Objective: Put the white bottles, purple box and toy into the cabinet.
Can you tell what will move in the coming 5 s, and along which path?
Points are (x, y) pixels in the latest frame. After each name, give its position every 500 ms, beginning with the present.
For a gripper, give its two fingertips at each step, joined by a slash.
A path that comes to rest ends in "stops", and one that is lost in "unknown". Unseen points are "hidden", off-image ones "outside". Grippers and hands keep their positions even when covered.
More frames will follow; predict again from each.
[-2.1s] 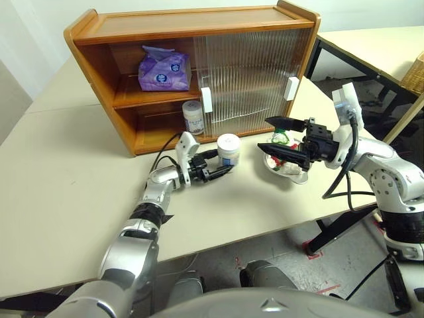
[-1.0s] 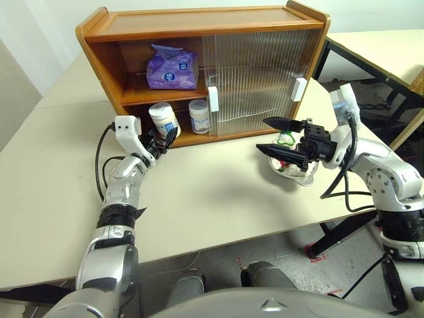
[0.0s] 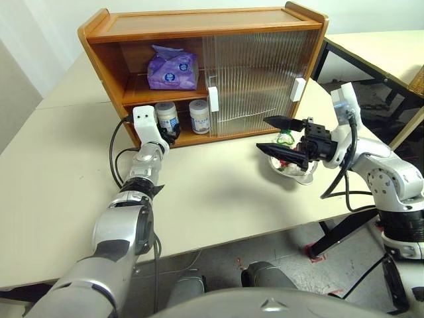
white bottle with blue label: (168, 118) (168, 118) (172, 118) (172, 119) (172, 119) (166, 120) (162, 122) (162, 122) (168, 120) (173, 119) (179, 117)
ribbed glass sliding door: (254, 81) (254, 81) (257, 82) (258, 83) (257, 83) (248, 84) (232, 86) (200, 89) (169, 91) (165, 91) (170, 90)
ribbed glass sliding door with a crack: (263, 81) (262, 81) (266, 81) (266, 82) (266, 82) (258, 82) (252, 83) (252, 83) (260, 83) (266, 83) (272, 83)
left gripper: (159, 124)/(179, 123) (156, 124)/(182, 124) (168, 126)/(189, 131) (237, 113)/(240, 115) (229, 99)/(233, 99) (215, 94)/(219, 94) (199, 93)/(203, 93) (172, 101)/(177, 101) (139, 102)/(143, 102) (154, 100)/(164, 101) (201, 98)/(221, 107)

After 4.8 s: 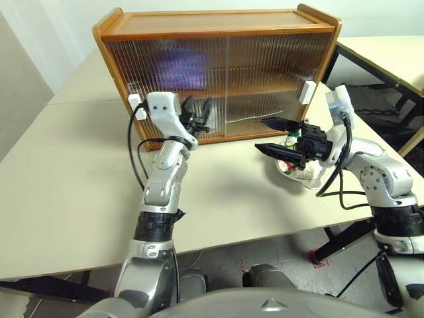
white bottle with blue label: (181, 117) (176, 117) (171, 117) stops
ribbed glass sliding door: (172, 90) (168, 90) (163, 90) stops
ribbed glass sliding door with a crack: (274, 83) (270, 83) (267, 82) (267, 81) (268, 81) (260, 82) (238, 83) (209, 85) (183, 87) (180, 88) (177, 88)
left gripper: (192, 96)/(210, 99) (215, 101)/(237, 119) (197, 111)/(214, 131) (186, 115)/(202, 135) (181, 115)/(197, 135) (180, 114)/(197, 134) (181, 114)/(198, 133) (181, 113)/(198, 132) (182, 113)/(199, 132) (184, 113)/(201, 132) (186, 113)/(203, 132)
right gripper: (254, 145)/(260, 121) (255, 144)/(261, 121) (277, 125)/(290, 107) (294, 109)/(305, 98) (308, 96)/(311, 93) (302, 95)/(304, 92) (283, 94)/(285, 91) (259, 93)/(261, 90) (237, 93)/(238, 90) (249, 90)/(256, 85) (261, 87)/(273, 80)

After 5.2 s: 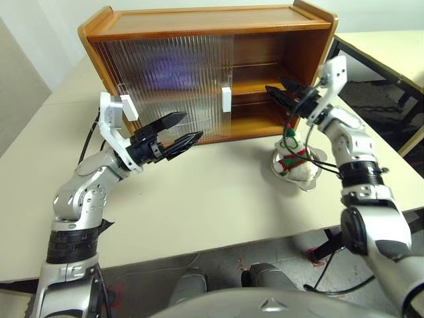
white plush toy with green hat: (295, 156) (290, 154) (293, 156) (293, 156) (293, 157) (295, 152) (291, 112) (281, 74) (275, 63) (271, 62) (268, 61)
left gripper: (187, 113)/(203, 132) (189, 114)/(205, 133) (190, 115)/(206, 134) (188, 115)/(204, 134) (188, 115)/(204, 134) (187, 115)/(204, 134) (190, 114)/(206, 134) (190, 114)/(206, 134) (187, 116)/(205, 135) (181, 118)/(200, 137) (175, 122)/(196, 140)
right gripper: (265, 86)/(279, 78) (284, 133)/(299, 116) (289, 149)/(304, 135) (292, 160)/(306, 147) (287, 164)/(302, 150) (291, 154)/(301, 147) (285, 115)/(296, 110) (276, 77)/(286, 74) (271, 65)/(281, 63) (268, 64)/(278, 62) (265, 63)/(277, 60)

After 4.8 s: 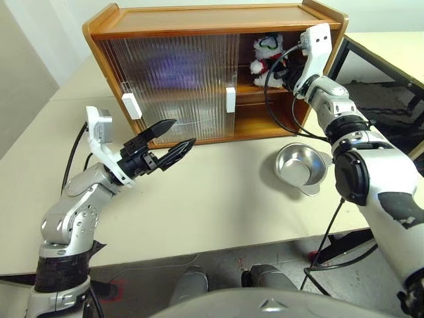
white bottle with blue label: (175, 115) (184, 115) (186, 115) (182, 116) (178, 118) (173, 119) (176, 118) stops
ribbed glass sliding door: (168, 87) (177, 87) (179, 87) (175, 88) (171, 90) (166, 92) (168, 91) stops
ribbed glass sliding door with a crack: (181, 87) (190, 86) (192, 86) (188, 88) (183, 90) (178, 91) (182, 90) stops
white plush toy with green hat: (269, 61) (269, 61) (267, 65) (261, 67) (255, 68) (248, 70) (255, 69) (258, 70) stops
left gripper: (176, 120)/(196, 139) (171, 123)/(192, 142) (175, 120)/(195, 140) (180, 119)/(199, 139) (185, 118)/(202, 139) (189, 118)/(206, 138) (189, 121)/(206, 140) stops
right gripper: (266, 63)/(277, 61) (264, 63)/(282, 59) (267, 65)/(289, 58) (281, 83)/(300, 78) (297, 106)/(313, 103) (313, 128)/(326, 127) (337, 144)/(339, 127) (330, 170)/(331, 148) (325, 171)/(323, 147) (328, 164)/(326, 154) (325, 157)/(324, 153)

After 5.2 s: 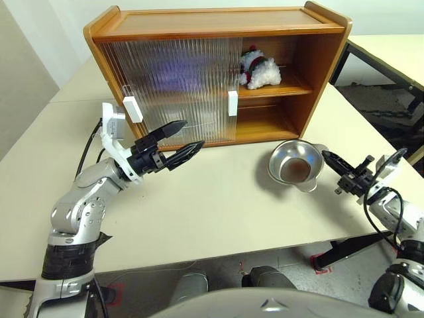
white bottle with blue label: (177, 118) (176, 118) (180, 117) (183, 117) (185, 117) (187, 117) (185, 117) (182, 118) (184, 119) stops
ribbed glass sliding door: (169, 91) (168, 91) (172, 90) (176, 89) (178, 89) (180, 89) (178, 89) (175, 91) (176, 92) stops
ribbed glass sliding door with a crack: (184, 90) (182, 90) (186, 90) (189, 89) (191, 89) (193, 89) (191, 89) (187, 90) (188, 91) (189, 90) (191, 90)
white plush toy with green hat: (258, 69) (256, 69) (261, 69) (264, 69) (266, 69) (267, 69) (265, 69) (262, 69) (261, 71) (264, 70) (266, 70)
steel bowl with ear handles: (296, 164) (282, 136) (270, 115) (263, 109) (259, 116) (260, 119) (259, 119) (256, 119) (256, 119) stops
left gripper: (187, 121)/(205, 141) (186, 121)/(205, 140) (182, 121)/(200, 141) (179, 122)/(199, 142) (172, 123)/(192, 142) (172, 120)/(192, 140) (178, 119)/(197, 140) stops
right gripper: (323, 154)/(322, 150) (308, 131)/(308, 127) (295, 111)/(295, 108) (288, 108)/(289, 104) (281, 116)/(282, 113) (284, 122)/(288, 107) (292, 119)/(295, 101) (261, 149)/(271, 140) (250, 143)/(252, 141) (244, 138)/(246, 136) (243, 129)/(245, 127)

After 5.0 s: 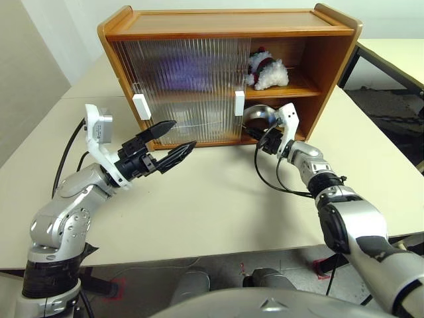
white bottle with blue label: (186, 117) (186, 117) (186, 117) (184, 117) (182, 118) (178, 117) (173, 117) (172, 117) (172, 117) (169, 118) (167, 119)
ribbed glass sliding door: (179, 90) (179, 90) (179, 90) (176, 90) (175, 91) (170, 91) (166, 90) (165, 89) (164, 90) (162, 91) (160, 91)
ribbed glass sliding door with a crack: (191, 90) (191, 90) (191, 90) (189, 90) (188, 91) (184, 90) (180, 90) (181, 89) (198, 89) (227, 88) (244, 87)
white plush toy with green hat: (266, 70) (266, 70) (266, 70) (265, 69) (263, 70) (259, 69) (256, 69) (254, 69) (253, 69) (251, 69) (249, 69)
steel bowl with ear handles: (260, 119) (260, 119) (260, 116) (260, 113) (259, 114) (256, 113) (254, 112) (252, 111) (252, 111) (250, 112) (248, 112)
left gripper: (176, 121)/(197, 142) (176, 121)/(197, 142) (176, 120)/(197, 140) (177, 121)/(197, 141) (178, 122)/(197, 142) (179, 123)/(198, 144) (180, 124)/(198, 146) (180, 123)/(199, 146) (181, 123)/(199, 144) (183, 122)/(201, 144) (185, 121)/(203, 142)
right gripper: (243, 129)/(245, 127) (241, 133)/(243, 130) (248, 133)/(250, 130) (252, 125)/(254, 123) (251, 140)/(253, 138) (236, 126)/(238, 124) (221, 112)/(223, 110) (219, 102)/(222, 100) (236, 99)/(238, 98) (261, 96)/(263, 95) (276, 95)/(279, 94)

